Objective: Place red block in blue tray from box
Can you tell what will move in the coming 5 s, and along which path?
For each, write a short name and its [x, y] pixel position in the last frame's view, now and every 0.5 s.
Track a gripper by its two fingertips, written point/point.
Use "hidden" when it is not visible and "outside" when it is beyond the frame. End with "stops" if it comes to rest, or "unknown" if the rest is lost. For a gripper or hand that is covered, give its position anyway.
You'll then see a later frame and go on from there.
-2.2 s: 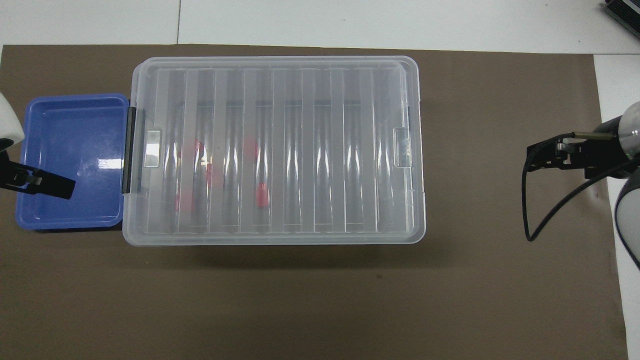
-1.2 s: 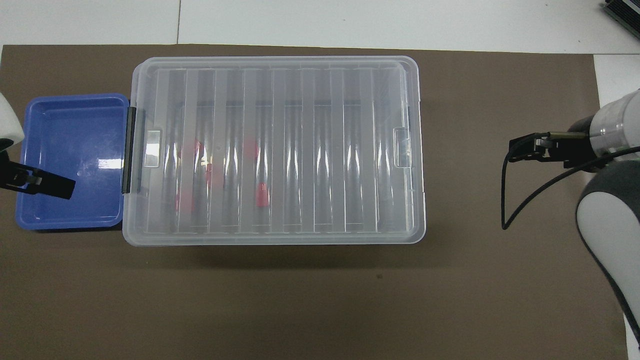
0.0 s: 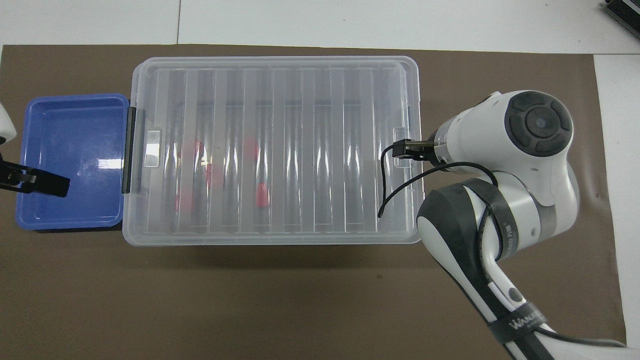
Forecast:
clear ribbed plastic lid: [277, 150] [283, 150] [315, 149] [351, 148] [370, 149] [380, 149] [384, 149] stops
red block: [213, 177] [213, 177] [213, 177] [213, 177] [213, 177] [213, 177] [213, 177] [215, 178] [212, 177] [161, 171] [92, 163]
robot's left gripper: [59, 188]/outside [80, 177]/[20, 174] [101, 169]/[43, 173] [154, 157]/[106, 171] [192, 151]/[153, 168] [211, 153]/[176, 170] [227, 162]/[195, 177] [227, 166]/[196, 179] [217, 171]/[205, 176] [180, 163]/[165, 167] [81, 154]/[62, 156]
robot's right gripper: [444, 157]/[403, 153] [456, 163]/[414, 160] [495, 153]/[452, 156] [532, 146]/[491, 157] [545, 144]/[505, 158] [551, 144]/[511, 159] [556, 144]/[516, 159] [557, 141]/[516, 156] [532, 143]/[485, 148] [550, 148]/[498, 143] [565, 162]/[509, 157]

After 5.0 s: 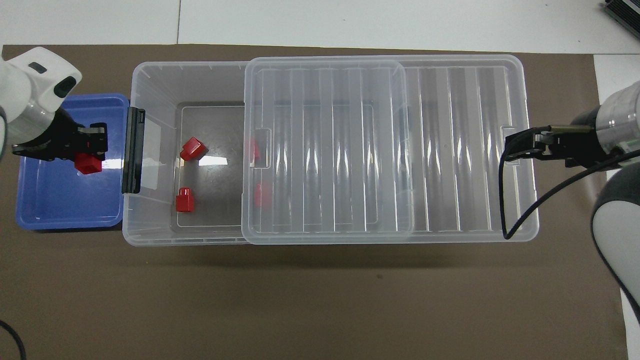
red block: [87, 162] [12, 144] [52, 153] [65, 161] [80, 162] stops
robot's left gripper: [71, 153]/[52, 155] [20, 142]/[3, 140] [61, 154]/[47, 152] [72, 163]/[59, 161] [82, 161]/[69, 159] [87, 159]/[74, 158] [84, 162]/[55, 159] [40, 150]/outside [58, 174]/[1, 168] [79, 181]/[24, 173] [83, 181]/[30, 174]

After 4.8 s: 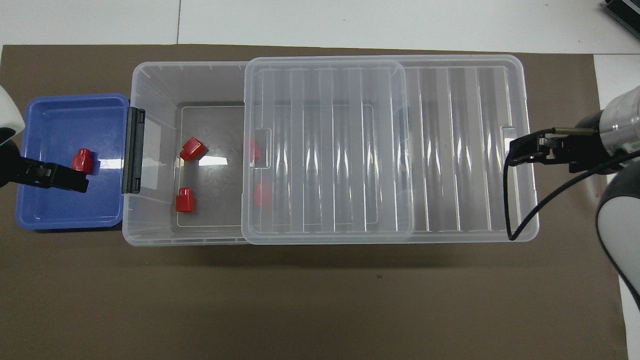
clear ribbed plastic lid: [388, 149] [388, 149] [388, 149] [388, 149] [374, 149] [340, 149] [303, 150] [288, 149] [281, 150] stops
robot's right gripper: [569, 166]/[513, 160] [586, 160]/[537, 150] [554, 157]/[546, 155] [552, 150]/[552, 150] [528, 148]/[528, 148] [483, 149]/[482, 149] [453, 154]/[452, 154] [436, 156]/[435, 156] [428, 154]/[427, 154] [425, 154]/[424, 154] [462, 151]/[440, 152]

